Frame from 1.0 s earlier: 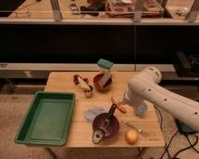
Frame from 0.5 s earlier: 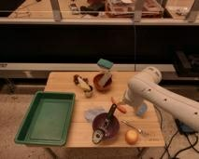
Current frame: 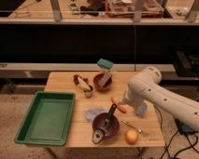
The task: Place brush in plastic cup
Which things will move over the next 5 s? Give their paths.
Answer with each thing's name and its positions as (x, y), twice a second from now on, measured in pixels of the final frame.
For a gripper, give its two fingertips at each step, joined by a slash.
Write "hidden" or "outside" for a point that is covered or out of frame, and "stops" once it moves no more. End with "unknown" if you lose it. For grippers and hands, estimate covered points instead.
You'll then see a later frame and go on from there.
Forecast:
black-handled brush: (104, 125) (104, 125) (104, 125) (104, 125) (104, 125) (104, 126) (104, 126) (104, 127) (107, 124) (117, 110) (124, 102)
robot's right gripper: (134, 110)/(117, 104) (134, 110)/(117, 104) (134, 110)/(117, 103) (128, 112)/(110, 108) (120, 121)/(102, 118) (111, 123)/(94, 120) (110, 126)/(94, 122) (107, 123)/(102, 122) (107, 118)/(106, 118) (117, 105)/(116, 105) (128, 95)/(127, 95)

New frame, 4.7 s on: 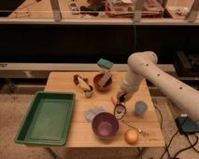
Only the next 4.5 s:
black-handled brush: (122, 104) (126, 100) (132, 98) (139, 97) (142, 100) (143, 103) (144, 105) (143, 107) (145, 112) (154, 120)
blue plastic cup: (141, 109) (141, 109) (141, 109) (141, 109) (141, 109) (140, 109) (140, 109) (140, 109) (140, 112) (141, 120)
robot's right gripper: (121, 99)/(120, 99) (128, 95)/(127, 95) (130, 95)/(128, 94) (138, 94)/(136, 93) (141, 97)/(140, 96) (143, 102)/(142, 101) (145, 104)/(138, 100) (149, 107)/(131, 97) (152, 106)/(133, 95) (150, 105)/(132, 93)

